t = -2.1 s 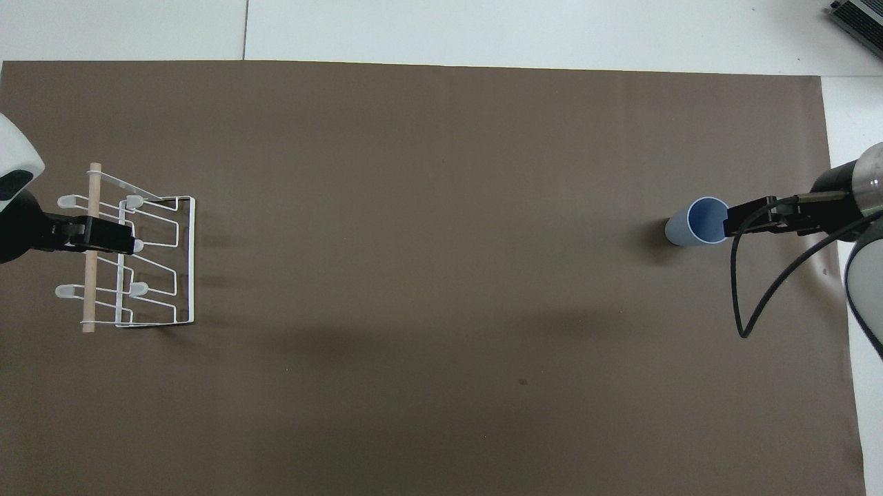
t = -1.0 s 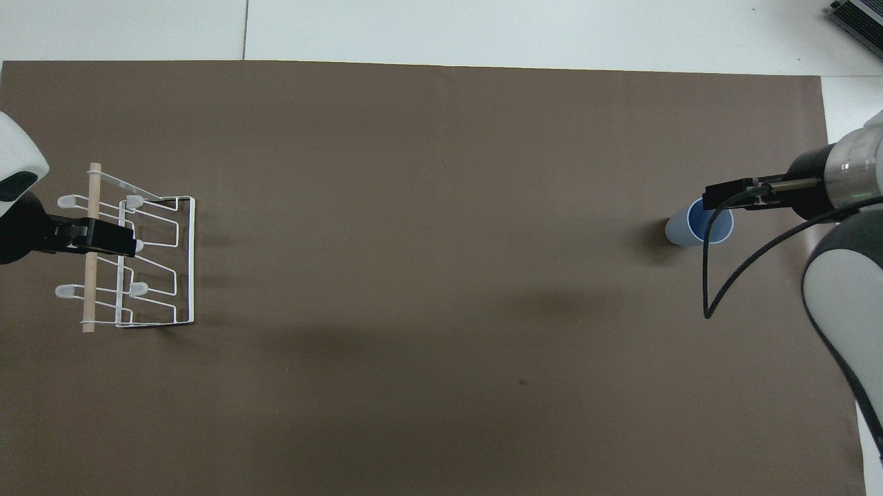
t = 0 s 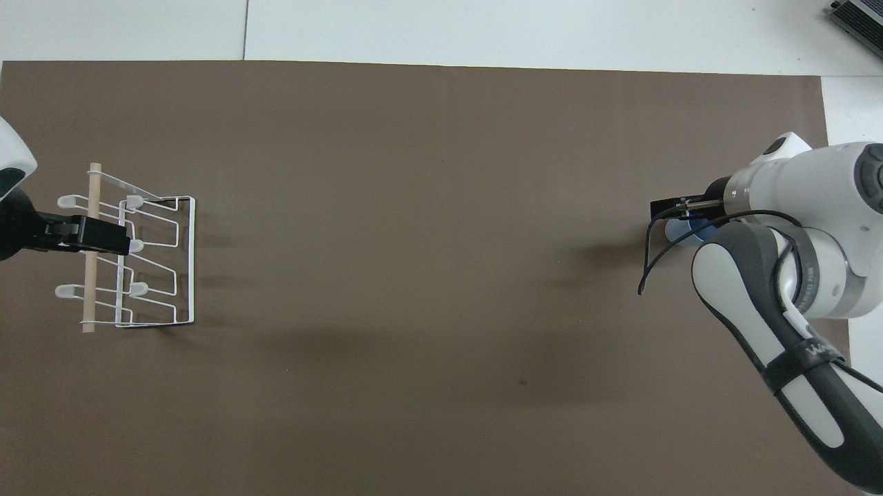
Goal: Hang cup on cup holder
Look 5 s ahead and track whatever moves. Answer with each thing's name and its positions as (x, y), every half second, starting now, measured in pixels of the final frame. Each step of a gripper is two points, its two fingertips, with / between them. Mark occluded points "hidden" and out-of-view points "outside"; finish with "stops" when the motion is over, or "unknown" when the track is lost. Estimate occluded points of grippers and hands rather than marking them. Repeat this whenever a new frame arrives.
light blue cup: (698, 222) (698, 222) (696, 222) (691, 225) (686, 223) (699, 216) (634, 222) (526, 245) (406, 268) (375, 284) (367, 292)
robot's left gripper: (120, 244)/(44, 241) (120, 245)/(45, 242) (118, 237)/(43, 235) (115, 241)/(39, 239) (132, 249)/(56, 250) (175, 246)/(112, 274) (231, 235)/(188, 296) (250, 204)/(241, 284) (299, 187)/(307, 265) (310, 207)/(316, 284) (290, 234)/(287, 312)
robot's right gripper: (707, 208)/(656, 211) (701, 224)/(651, 226) (681, 225)/(667, 226) (680, 225)/(677, 225) (671, 223)/(669, 224) (694, 212)/(691, 213) (633, 224)/(630, 224) (516, 249)/(514, 249) (394, 269)/(391, 270) (363, 284)/(359, 284) (357, 291)/(353, 290)

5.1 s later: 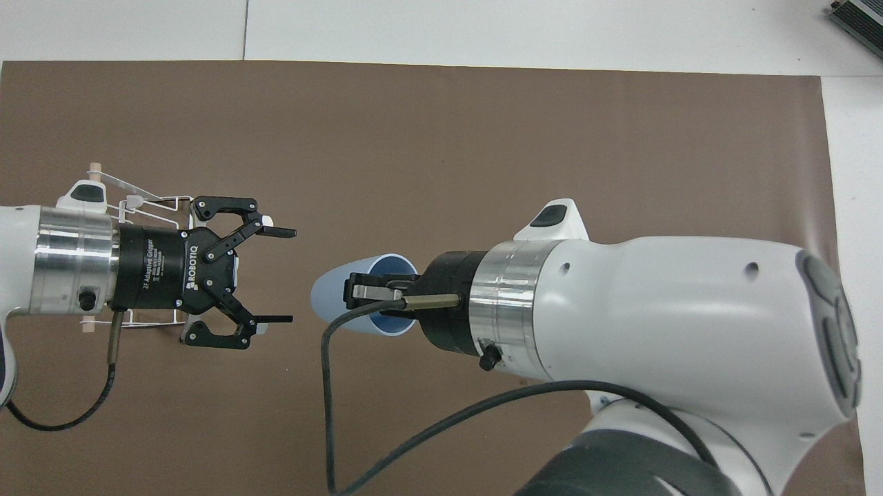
light blue cup: (366, 293) (366, 293) (366, 295) (367, 297) (367, 298) (348, 296) (288, 299) (236, 279) (190, 245) (157, 231) (90, 203)
robot's left gripper: (290, 234)/(287, 312) (323, 246)/(320, 324) (351, 262)/(346, 341) (352, 265)/(348, 333) (352, 268)/(348, 327) (333, 267)/(329, 325) (278, 266)/(269, 319) (214, 244)/(199, 294) (170, 204)/(145, 251) (144, 191)/(109, 235) (110, 178)/(66, 218)
robot's right gripper: (357, 291)/(353, 290) (357, 291)/(353, 290) (357, 291)/(353, 290) (356, 293)/(353, 292) (357, 294)/(353, 293) (375, 293)/(335, 289) (415, 278)/(340, 287) (502, 208)/(447, 260) (588, 202)/(544, 262) (714, 201)/(662, 250) (745, 233)/(675, 245)

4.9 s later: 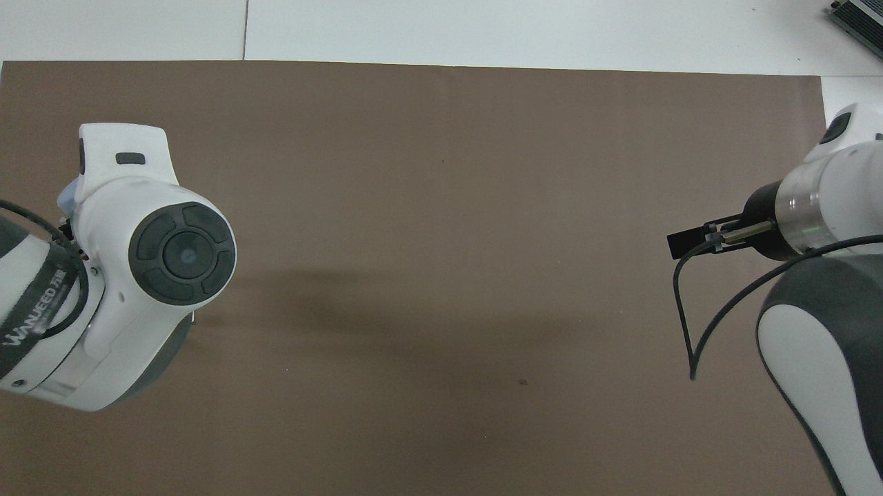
light blue cup: (92, 207) (75, 177) (70, 163) (81, 168) (90, 178) (92, 181) (95, 185) hidden hidden (156, 214) (156, 214)
robot's left gripper: (112, 180)/(69, 220) (92, 152)/(44, 186) (87, 140)/(42, 174) (98, 145)/(56, 180) (103, 154)/(64, 189) (102, 156)/(64, 191) (106, 163)/(70, 198) (117, 151)/(72, 198) (147, 143)/(108, 193) (177, 141)/(130, 187) (178, 158)/(115, 192)
robot's right gripper: (745, 229)/(676, 245) (755, 251)/(684, 254) (768, 272)/(696, 273) (774, 272)/(702, 271) (793, 273)/(722, 270) (797, 274)/(727, 270) (789, 277)/(719, 274) (793, 280)/(724, 276) (802, 279)/(731, 275) stops

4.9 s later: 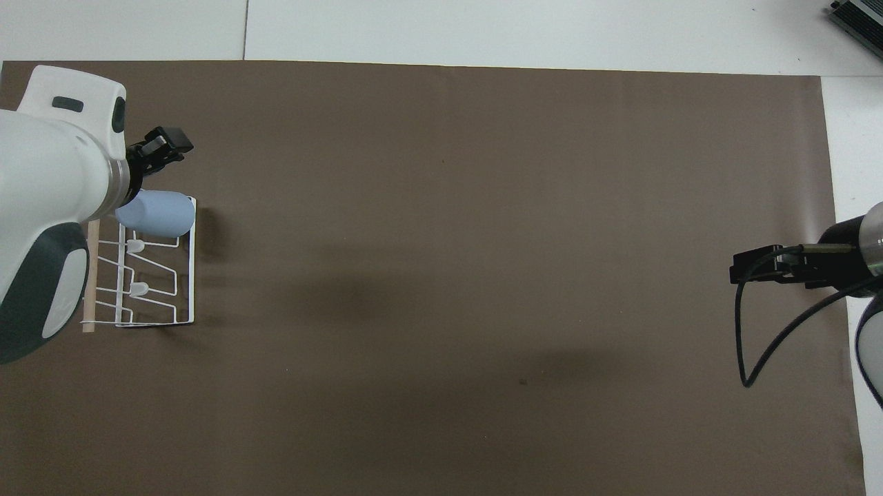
robot's left gripper: (172, 152)/(111, 190) (176, 181)/(107, 205) (125, 221)/(47, 226) (123, 234)/(44, 236) (125, 233)/(49, 234) (107, 235)/(30, 233) (115, 238)/(40, 238) (116, 239)/(41, 240) (116, 242)/(41, 243) (112, 244)/(37, 244) (110, 253)/(34, 253)

